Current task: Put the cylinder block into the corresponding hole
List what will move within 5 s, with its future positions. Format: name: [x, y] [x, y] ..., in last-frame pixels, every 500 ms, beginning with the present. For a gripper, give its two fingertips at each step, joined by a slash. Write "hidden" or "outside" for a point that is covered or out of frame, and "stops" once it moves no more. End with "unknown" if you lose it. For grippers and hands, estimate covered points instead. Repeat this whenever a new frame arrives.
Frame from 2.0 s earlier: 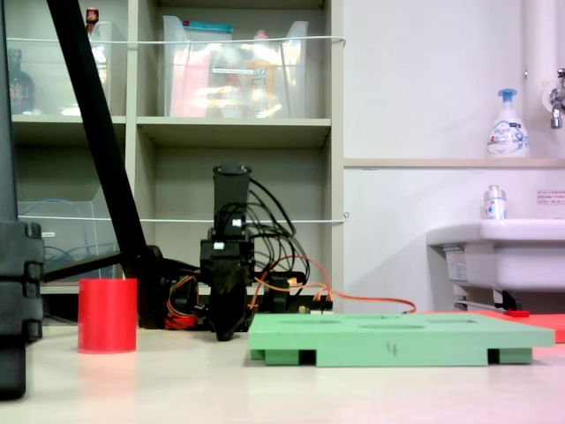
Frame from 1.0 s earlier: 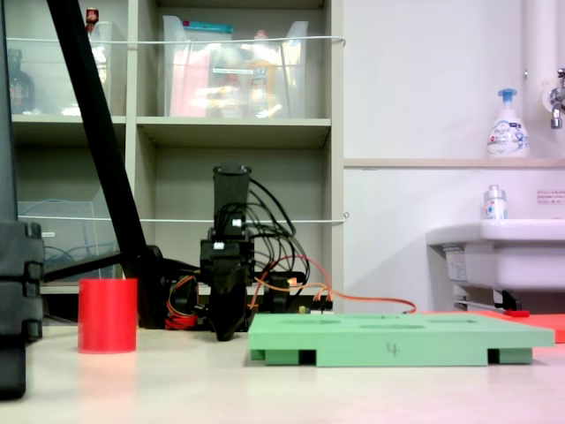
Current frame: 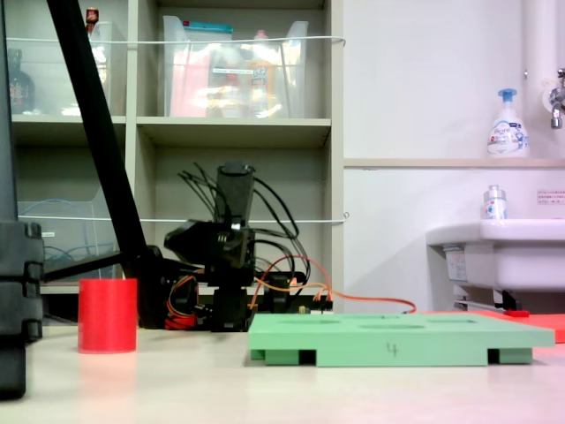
black robot gripper: [164, 239]/[168, 243] [154, 235]/[157, 238] [168, 228]/[170, 231] [182, 246]/[185, 249] [182, 257]/[185, 259] [167, 263]/[170, 266] [141, 271]/[163, 274] [127, 279]/[193, 286] [119, 284]/[181, 291] [111, 291]/[171, 295] [105, 297]/[163, 299]

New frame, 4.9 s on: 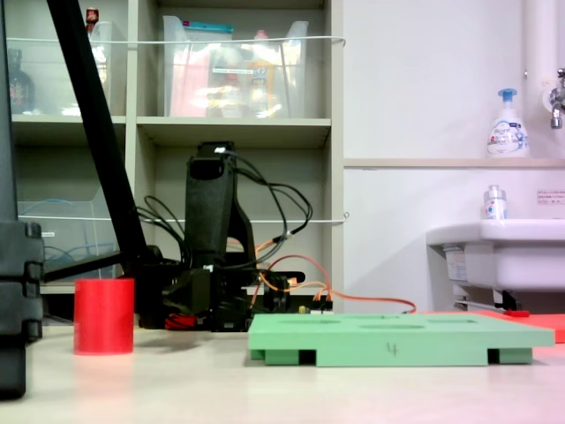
red cylinder block: [104, 316] [104, 316] [104, 316] [99, 316] [90, 317] [83, 317] [88, 307] [114, 279] [143, 251] [194, 232] [247, 216]
black robot gripper: [105, 296]/[163, 298] [104, 299]/[161, 302] [98, 302]/[147, 307] [80, 304]/[113, 312] [67, 302]/[92, 308] [63, 301]/[88, 307] [67, 293]/[99, 297] [83, 268]/[127, 267] [103, 244]/[160, 240] [155, 225]/[221, 223] [210, 210]/[280, 211]

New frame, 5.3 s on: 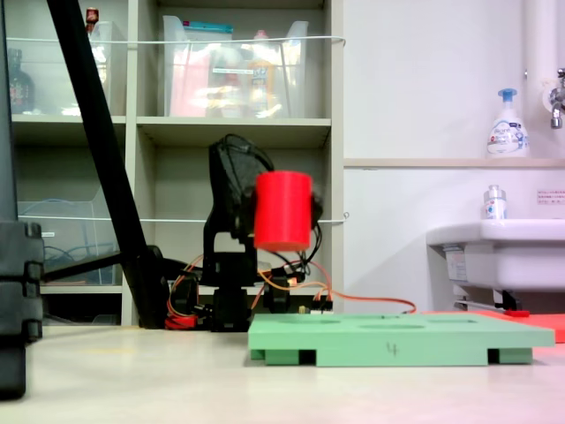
red cylinder block: [282, 211] [316, 209] [350, 208] [363, 219] [365, 238] [368, 253] [371, 267] [373, 282] [357, 277] [360, 278] [376, 281]
black robot gripper: [250, 207]/[318, 208] [287, 204]/[354, 205] [324, 201]/[389, 202] [337, 210]/[403, 214] [340, 229]/[406, 234] [342, 242]/[409, 248] [345, 255]/[411, 262] [347, 268]/[414, 276] [329, 263]/[398, 271] [332, 264]/[403, 272] [348, 268]/[418, 275]

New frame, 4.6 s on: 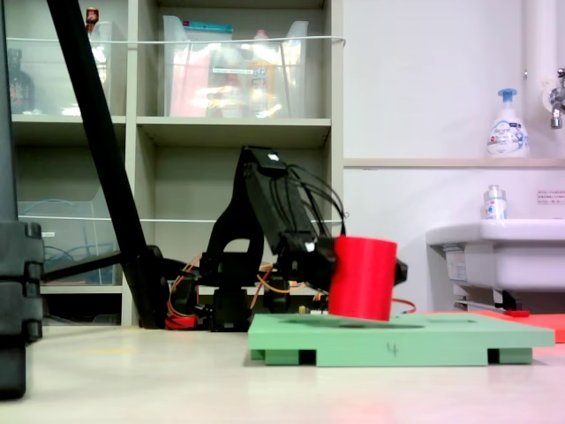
red cylinder block: [362, 278] [379, 281] [385, 282] [381, 284] [377, 286] [378, 287] [386, 288] [392, 297] [395, 303] stops
black robot gripper: [334, 264]/[405, 272] [351, 269]/[422, 275] [358, 271]/[426, 276] [355, 273]/[423, 276] [350, 274]/[419, 278] [350, 275]/[420, 280] [358, 276]/[428, 282] [365, 285]/[434, 291] [368, 292]/[436, 297] stops

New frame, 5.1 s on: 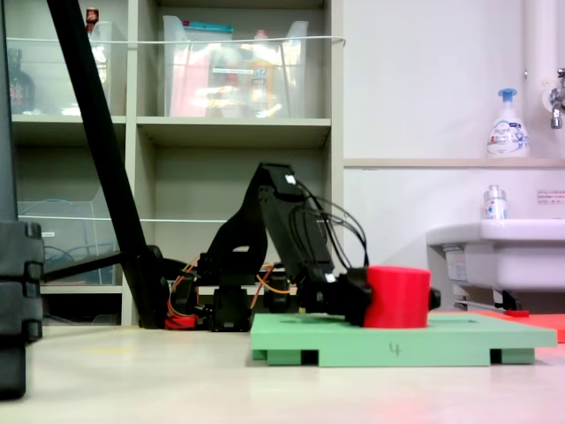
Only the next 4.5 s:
red cylinder block: [396, 306] [395, 303] [393, 317] stops
black robot gripper: [370, 294]/[439, 299] [367, 292]/[438, 296] [362, 291]/[437, 292] [358, 291]/[431, 291] [322, 264]/[385, 268] [245, 236]/[281, 233] [222, 281]/[230, 281] [224, 323]/[230, 323] [223, 331]/[228, 331] [222, 339]/[227, 339]

